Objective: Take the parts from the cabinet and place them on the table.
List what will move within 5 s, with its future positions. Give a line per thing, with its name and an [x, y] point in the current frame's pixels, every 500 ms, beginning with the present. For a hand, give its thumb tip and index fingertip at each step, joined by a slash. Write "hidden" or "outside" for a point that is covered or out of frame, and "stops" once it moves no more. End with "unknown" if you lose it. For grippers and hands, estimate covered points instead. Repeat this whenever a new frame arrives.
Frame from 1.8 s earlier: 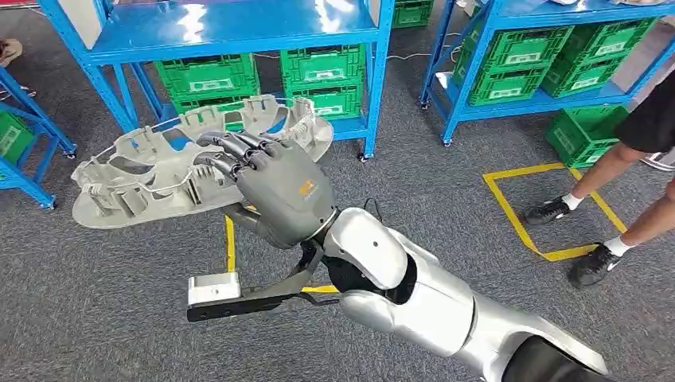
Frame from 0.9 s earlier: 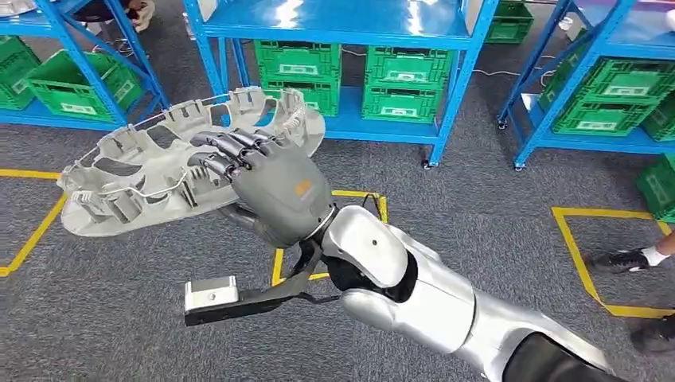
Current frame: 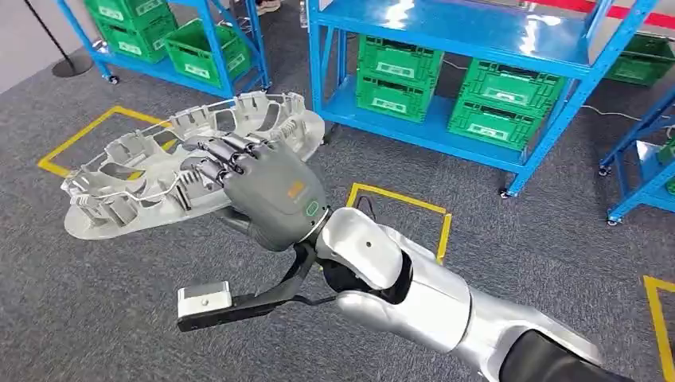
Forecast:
silver wheel hubcap: [194, 169] [189, 175] [171, 184] [175, 181] [177, 178] [174, 176] [175, 177] [176, 176] [177, 176] [174, 180] [181, 176]
right robot hand: [206, 204]/[181, 167] [200, 210]/[174, 176] [192, 218]/[163, 183] [191, 220]/[162, 185] [191, 221]/[163, 185] [196, 217]/[169, 178] [192, 218]/[167, 180] [188, 220]/[162, 184] [186, 222]/[160, 187] [193, 218]/[167, 183] [193, 218]/[165, 183]

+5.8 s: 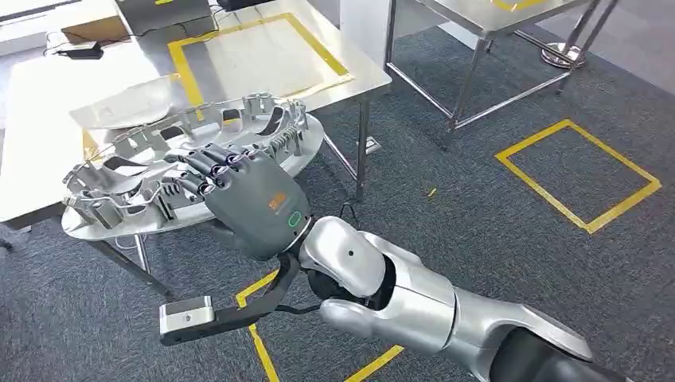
silver wheel hubcap: [192, 168] [190, 130] [221, 96] [236, 86] [243, 83] [246, 79] [264, 72] [267, 69] stops
right robot hand: [194, 216]/[163, 183] [209, 169]/[180, 133] [223, 130]/[202, 91] [230, 115]/[212, 77] [239, 109]/[222, 70] [246, 103]/[229, 63] [251, 100]/[234, 61] [253, 98]/[236, 59] [255, 97]/[239, 57] [259, 95]/[242, 55] [263, 93]/[247, 54]

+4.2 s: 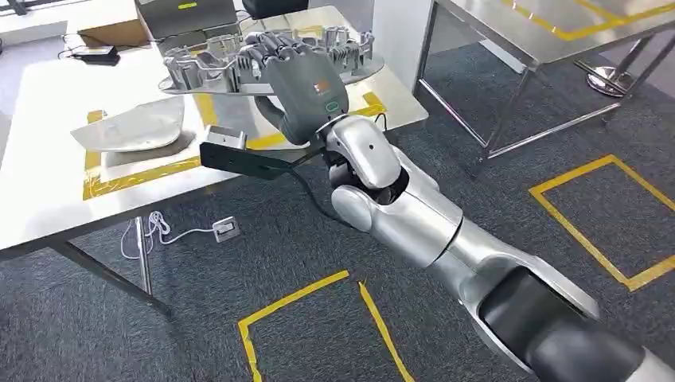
silver wheel hubcap: [272, 64] [272, 66] [272, 67] [273, 69] [276, 69] [278, 70] [279, 72] [279, 72] [283, 73] [289, 77] [280, 80]
right robot hand: [256, 96]/[239, 56] [260, 94]/[244, 55] [265, 92]/[249, 54] [268, 91]/[253, 53] [267, 91]/[252, 53] [269, 92]/[253, 55] [272, 95]/[256, 57] [274, 98]/[258, 60] [274, 101]/[257, 63] [274, 103]/[256, 66] [276, 103]/[260, 68]

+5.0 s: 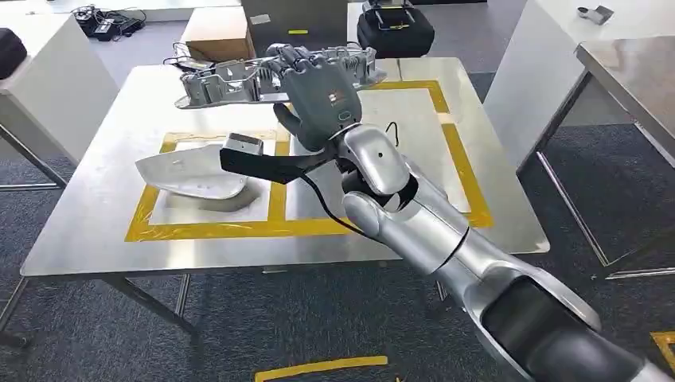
silver wheel hubcap: [280, 80] [325, 103] [371, 126] [379, 142] [356, 154] [341, 167] [340, 172] [337, 169] [336, 155] [334, 135] [333, 112]
right robot hand: [276, 103]/[260, 68] [315, 122]/[303, 91] [353, 141]/[345, 115] [355, 160]/[346, 136] [329, 178]/[317, 154] [316, 185]/[305, 160] [315, 175]/[303, 143] [316, 81]/[312, 28] [335, 52]/[331, 0] [355, 50]/[355, 0] [372, 55]/[369, 0]

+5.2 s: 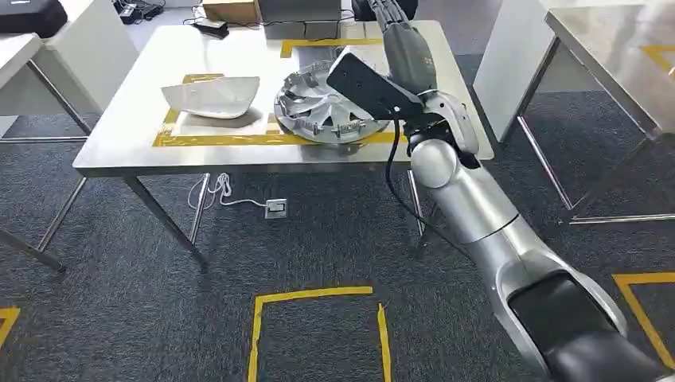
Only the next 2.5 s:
silver wheel hubcap: [333, 102] [337, 93] [336, 82] [335, 70] [334, 61] [336, 58]
right robot hand: [378, 57]/[372, 0] [443, 168]/[449, 134] outside outside outside outside

